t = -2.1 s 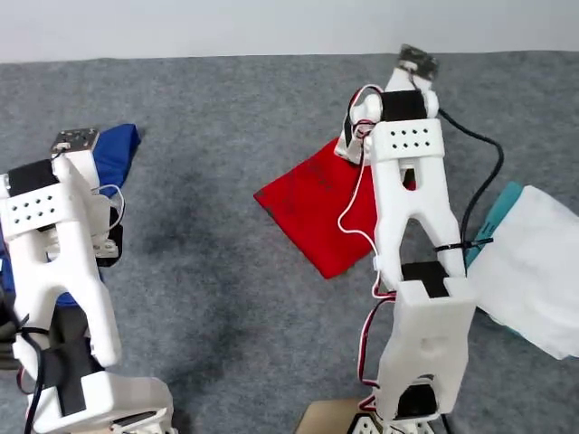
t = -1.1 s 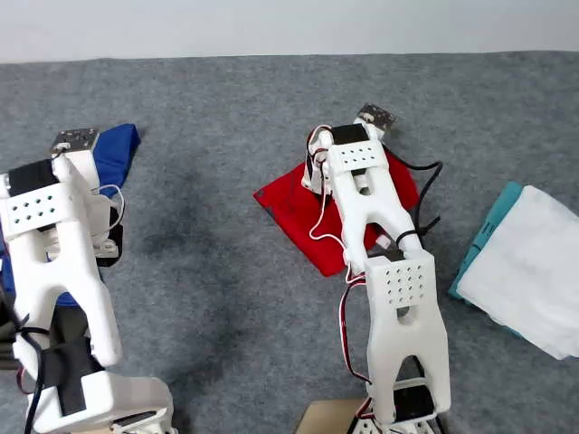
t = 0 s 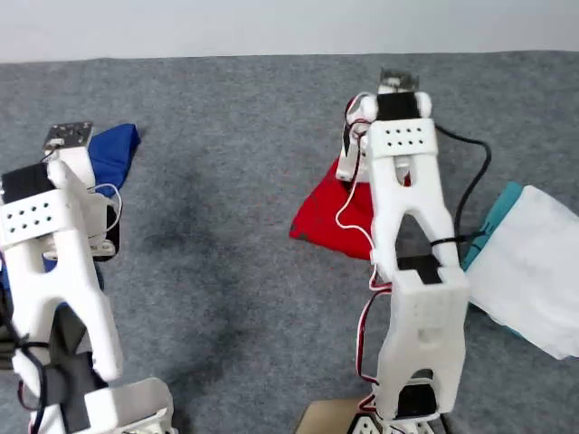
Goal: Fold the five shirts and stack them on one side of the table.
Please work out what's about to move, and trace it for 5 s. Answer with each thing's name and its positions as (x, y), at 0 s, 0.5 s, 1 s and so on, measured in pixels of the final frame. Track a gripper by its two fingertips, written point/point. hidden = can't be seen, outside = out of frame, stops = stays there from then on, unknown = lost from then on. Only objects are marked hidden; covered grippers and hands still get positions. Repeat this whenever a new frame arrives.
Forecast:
folded red shirt: (356, 199) (381, 184) (430, 187) (440, 177) (472, 202) (526, 227) (541, 252) (551, 264) (554, 271) stops
left gripper: (103, 260)/(72, 261) (96, 247)/(65, 250) (100, 259)/(69, 261) (100, 261)/(69, 263) (100, 261)/(69, 263) (100, 261)/(69, 263) (100, 261)/(69, 263) (100, 261)/(69, 263) (100, 261)/(69, 263) (129, 255)/(97, 252) (129, 255)/(97, 252)
right gripper: (355, 191)/(364, 192) (380, 170)/(390, 171) (432, 176)/(442, 178) (444, 164)/(455, 166) (473, 188)/(484, 191) (533, 213)/(542, 218) (549, 237)/(558, 242) (562, 250)/(570, 256) (563, 254)/(572, 261) (537, 258)/(561, 277) (488, 268)/(516, 287)

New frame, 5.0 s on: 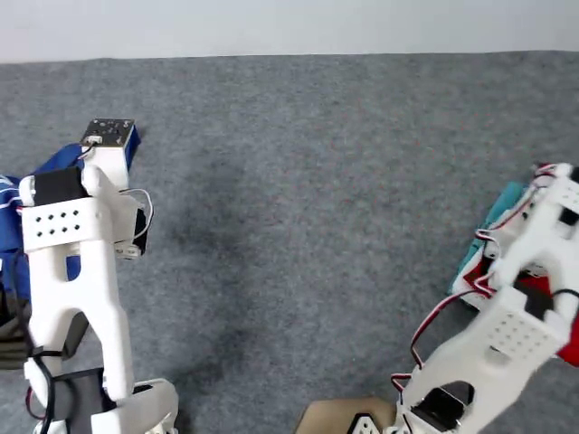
dark olive printed shirt: (29, 321) (29, 321) (29, 321) (29, 321) (29, 321) (27, 313) (22, 236) (108, 177) (247, 176) (243, 209) (244, 204)
blue shirt: (47, 222) (47, 222) (47, 222) (47, 222) (47, 222) (47, 222) (47, 210) (52, 215) stops
left gripper: (129, 255)/(97, 252) (129, 255)/(97, 252) (104, 242)/(71, 244) (34, 281)/(0, 295) (32, 327)/(7, 338) (5, 318)/(0, 324) outside (91, 60)/(80, 60) (232, 80)/(219, 75) (243, 150)/(225, 143) (197, 151)/(159, 144)
right gripper: (488, 268)/(516, 287) (490, 246)/(519, 265) (487, 260)/(517, 277) (472, 289)/(502, 306) (472, 289)/(502, 306) (472, 289)/(502, 306) (470, 293)/(500, 309) (466, 300)/(495, 315) (463, 303)/(493, 317) (459, 298)/(489, 311) (429, 273)/(464, 275)

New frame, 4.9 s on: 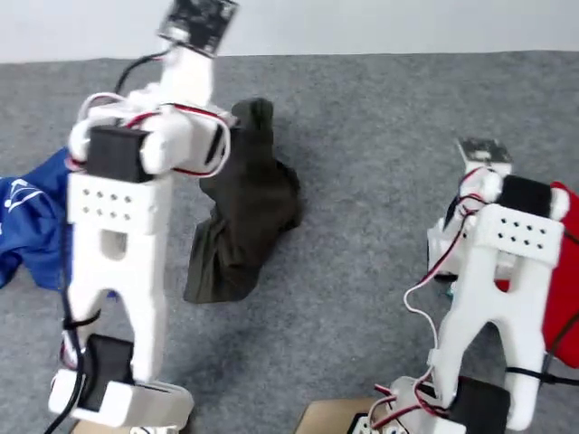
dark olive printed shirt: (244, 204) (244, 204) (244, 204) (244, 204) (244, 201) (232, 175) (177, 165) (170, 190) (165, 209) (164, 203) (163, 198)
left gripper: (215, 145)/(179, 136) (122, 175)/(77, 177) (189, 285)/(163, 268) (201, 294)/(183, 282) (185, 278)/(178, 273) (157, 145)/(148, 142) (74, 110)/(63, 110) (52, 186)/(43, 188) (34, 241)/(25, 245) (29, 216)/(21, 220) (25, 191)/(16, 195)
right gripper: (441, 279)/(475, 285) (381, 246)/(418, 235) (366, 246)/(403, 230) (372, 246)/(408, 231) (392, 246)/(430, 235) (400, 247)/(438, 236) (397, 254)/(434, 242) (330, 223)/(363, 207) (278, 191)/(306, 173) (282, 158)/(302, 145) (286, 124)/(298, 118)

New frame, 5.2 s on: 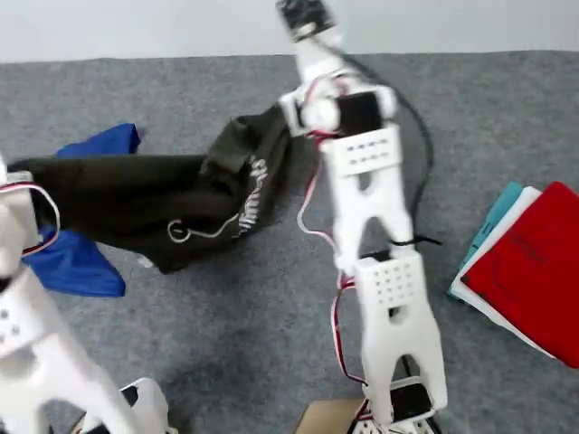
dark olive printed shirt: (163, 195) (213, 213) (262, 231) (258, 235) (257, 250) stops
left gripper: (24, 181)/(14, 185) outside outside (92, 234)/(49, 241) (232, 189)/(191, 176) (274, 178)/(246, 166) (263, 186)/(255, 182) (223, 127)/(215, 123) (253, 166)/(228, 154) (246, 198)/(233, 191) (220, 213)/(199, 196)
right gripper: (288, 110)/(297, 107) (318, 82)/(327, 79) (348, 54)/(357, 51) (330, 84)/(340, 79) (348, 185)/(357, 180) (366, 208)/(375, 204) (366, 210)/(375, 205) (367, 210)/(376, 205) (369, 210)/(378, 205) stops

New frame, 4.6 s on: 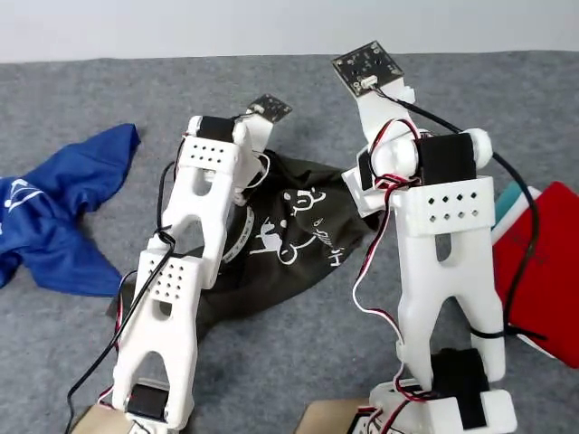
dark olive printed shirt: (257, 248) (259, 249) (259, 249) (257, 251) (249, 261) (242, 271) (242, 270) (242, 270) (242, 270) (242, 270) (237, 243)
left gripper: (241, 203)/(232, 197) (215, 215)/(191, 195) (237, 207)/(222, 195) (246, 206)/(238, 201) (206, 235)/(198, 230) (172, 275)/(163, 269) (190, 259)/(156, 239) (182, 216)/(145, 197) (207, 203)/(174, 188) (206, 209)/(187, 202) (181, 146)/(167, 141)
right gripper: (369, 210)/(378, 205) (373, 212)/(382, 207) (373, 212)/(382, 207) (373, 219)/(382, 215) (373, 257)/(382, 252) (373, 291)/(382, 286) (370, 288)/(379, 284) (370, 288)/(379, 284) (370, 288)/(379, 284) (370, 288)/(379, 284) (369, 255)/(378, 250)

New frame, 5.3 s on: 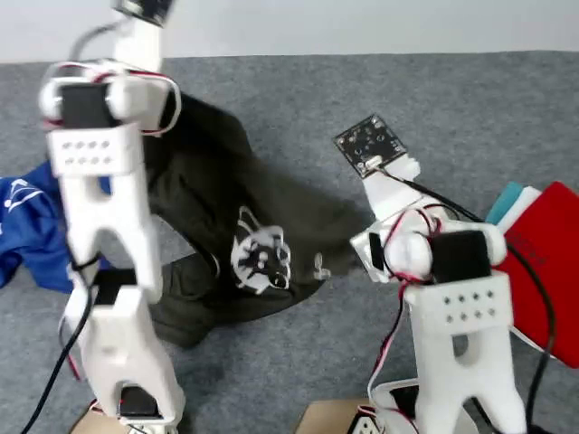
dark olive printed shirt: (233, 226) (222, 172) (208, 163) (222, 204) (224, 215) (256, 203) (261, 178) (264, 165) (264, 200) (264, 223) (264, 231)
left gripper: (166, 108)/(156, 105) (56, 11)/(42, 11) outside outside outside (117, 34)/(108, 32) (142, 23)/(133, 20) (153, 25)/(143, 22) (157, 99)/(148, 95) (152, 176)/(142, 170) (150, 238)/(136, 227)
right gripper: (368, 235)/(377, 230) (408, 105)/(421, 99) (457, 52)/(475, 43) (502, 115)/(526, 107) (493, 153)/(515, 148) (408, 132)/(419, 128) (399, 82)/(410, 77) (401, 59)/(411, 55) (391, 129)/(400, 125) (399, 181)/(407, 176) (401, 221)/(413, 212)

